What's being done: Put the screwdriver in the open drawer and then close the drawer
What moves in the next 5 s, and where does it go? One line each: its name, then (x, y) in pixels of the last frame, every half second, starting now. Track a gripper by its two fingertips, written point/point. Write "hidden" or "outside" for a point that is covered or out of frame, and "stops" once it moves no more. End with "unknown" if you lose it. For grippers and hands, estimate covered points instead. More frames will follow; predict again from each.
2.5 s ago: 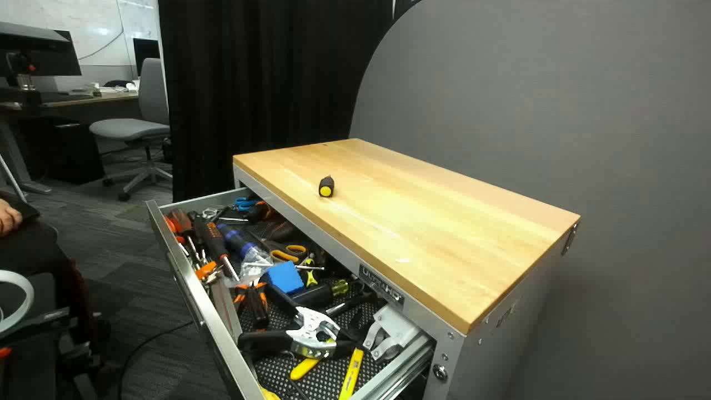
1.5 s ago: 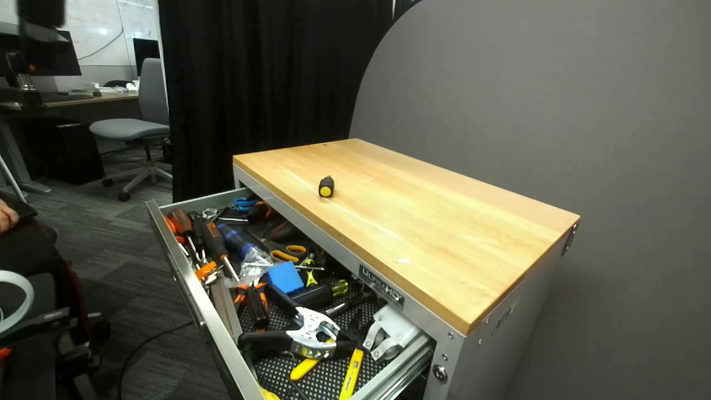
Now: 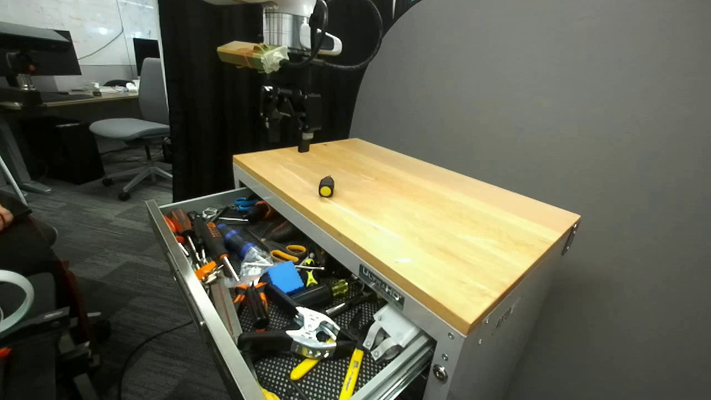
black and yellow screwdriver: (327, 187) (327, 187) (327, 187) (327, 187) (327, 187) (325, 187) (326, 188) (303, 201) (258, 227) (249, 255) (249, 260)
gripper: (304, 154)/(276, 145) (309, 166)/(285, 156) (311, 167)/(288, 157) (328, 163)/(304, 153) (338, 181)/(312, 173) (338, 193)/(325, 189) (340, 197)/(332, 195) (322, 208)/(317, 205) (268, 238)/(267, 235) (253, 242)/(251, 236) (258, 244)/(257, 229)

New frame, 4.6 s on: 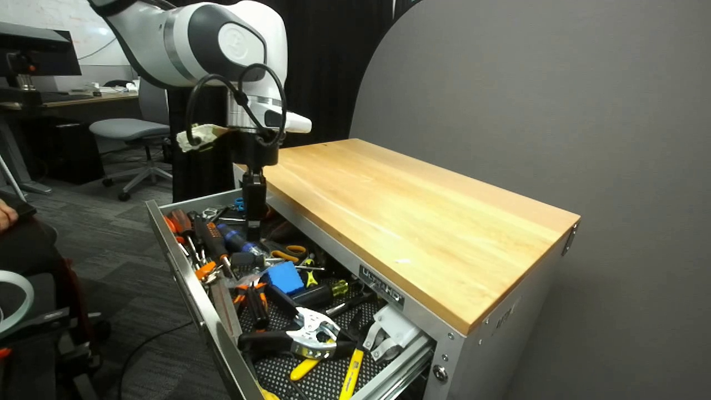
metal tool drawer: (278, 298) (278, 298) (278, 298) (278, 298) (278, 298) (280, 297) (290, 295) (301, 293) (310, 290) (314, 288) (318, 285)
gripper: (253, 242)/(251, 233) (260, 249)/(259, 233) (248, 295)/(256, 274) (222, 343)/(243, 314) outside/(219, 376) outside outside (264, 383)/(265, 382) (306, 339)/(306, 338) (315, 315)/(316, 315) (343, 218)/(343, 217)

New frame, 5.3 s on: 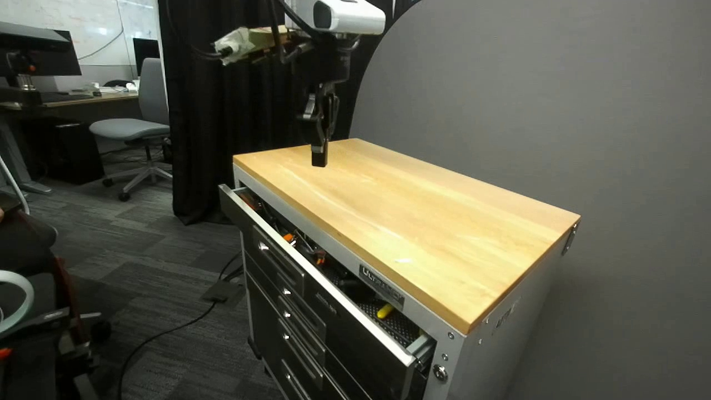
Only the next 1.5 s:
gripper: (320, 169)/(320, 169) (242, 183)/(242, 183) (172, 189)/(172, 189) (159, 181)/(148, 175)

